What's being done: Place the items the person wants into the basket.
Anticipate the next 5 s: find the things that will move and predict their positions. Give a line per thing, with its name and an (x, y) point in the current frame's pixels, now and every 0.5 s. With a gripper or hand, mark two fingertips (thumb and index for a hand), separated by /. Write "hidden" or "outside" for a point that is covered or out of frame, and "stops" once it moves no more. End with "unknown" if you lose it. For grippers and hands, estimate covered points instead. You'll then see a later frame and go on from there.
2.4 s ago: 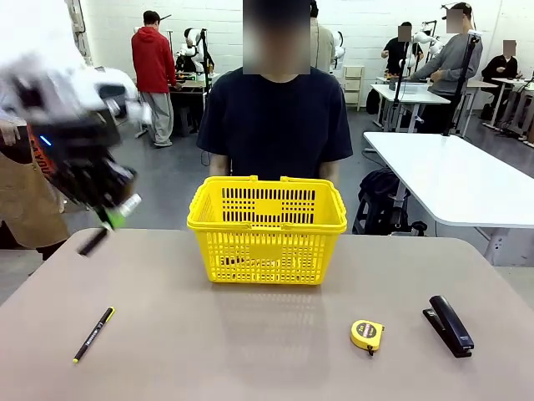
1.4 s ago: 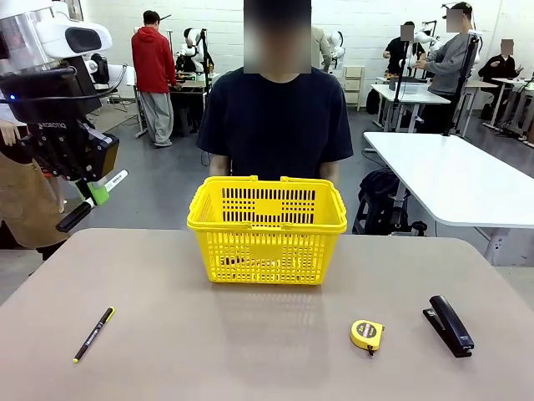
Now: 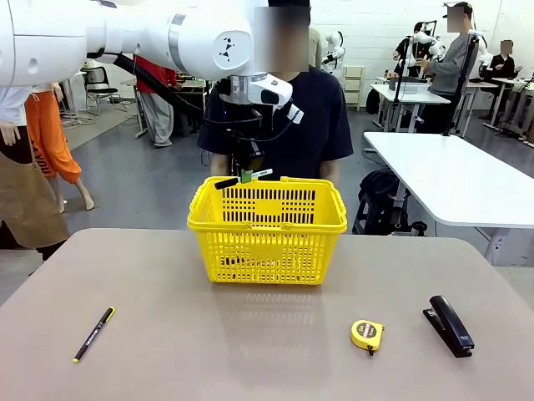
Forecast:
white marker with black cap: (244, 179) (249, 187) (254, 197) (258, 215) (260, 220) (262, 253) (262, 275) stops
robot's left gripper: (246, 181)/(244, 178) (246, 182)/(244, 179) (258, 199)/(256, 197) (259, 218)/(258, 215) (262, 222)/(261, 219) (261, 227)/(258, 221) (261, 230)/(254, 216) (262, 230)/(255, 214) (263, 229)/(254, 211) (246, 192)/(233, 175) (165, 200)/(145, 183)

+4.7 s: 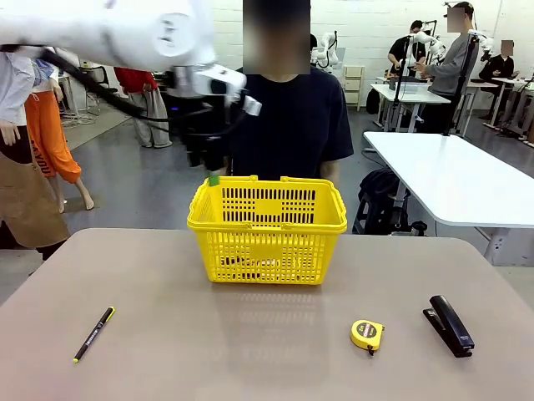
hand on the right: outside outside outside outside outside outside outside outside (350, 189)/(357, 199) (419, 216)/(435, 223) (413, 240)/(426, 266)
robot's left gripper: (219, 184)/(203, 167) (146, 215)/(126, 198) (150, 216)/(129, 200) (149, 214)/(127, 199) (52, 185)/(48, 172) outside outside stops

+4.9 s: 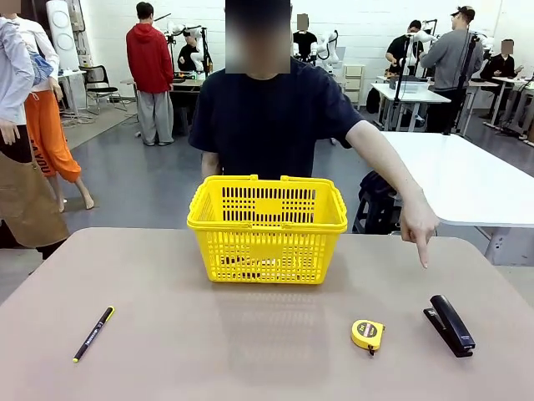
black stapler: (449, 326) (449, 326) (449, 326) (449, 326) (449, 326) (449, 326) (449, 326) (449, 326) (449, 326) (454, 326) (458, 313)
hand on the right: (414, 241)/(426, 267) (411, 238)/(426, 262) (412, 238)/(427, 262) (415, 238)/(430, 262) (419, 239)/(434, 262) (421, 239)/(435, 262) (420, 240)/(433, 264) (418, 241)/(432, 265) (409, 231)/(422, 252) (374, 232)/(387, 241) outside
robot's right gripper: outside outside outside/(518, 242) outside/(496, 251) (523, 251)/(487, 257) (517, 250)/(481, 256) (475, 274)/(442, 282) (464, 293)/(434, 302) (455, 307)/(431, 315) (449, 312)/(435, 317) (445, 314)/(440, 315)

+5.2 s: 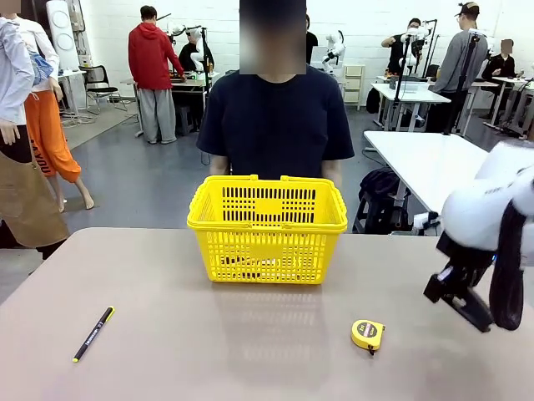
black stapler: (459, 304) (504, 211) (506, 174) (509, 172) (390, 154) (331, 150) (311, 162) (290, 175) (292, 192) (294, 208) (292, 217)
robot's right gripper: (443, 306)/(443, 306) (475, 209)/(475, 209) (470, 183)/(470, 183) (473, 181)/(473, 181) (370, 167)/(370, 167) (315, 161)/(315, 161) (276, 182)/(276, 182) (274, 187)/(274, 187) (278, 198)/(278, 198) (279, 223)/(279, 223) (276, 215)/(279, 225)

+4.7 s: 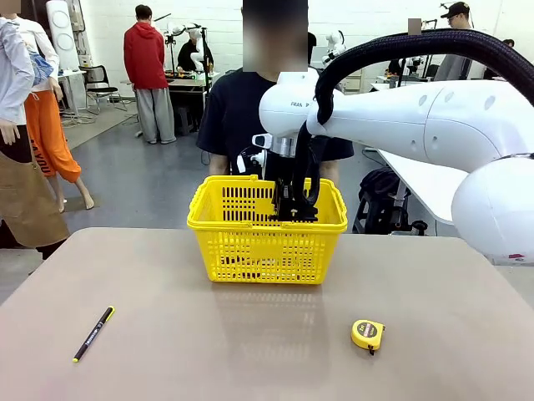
black stapler: (294, 215) (291, 219) (285, 264) stops
robot's right gripper: (278, 221)/(279, 227) (276, 216)/(278, 225) (276, 211)/(280, 224) (275, 207)/(279, 221) (294, 170)/(284, 188) (407, 205)/(383, 224) (470, 248)/(446, 266) (470, 241)/(444, 256) (474, 241)/(448, 256) outside outside

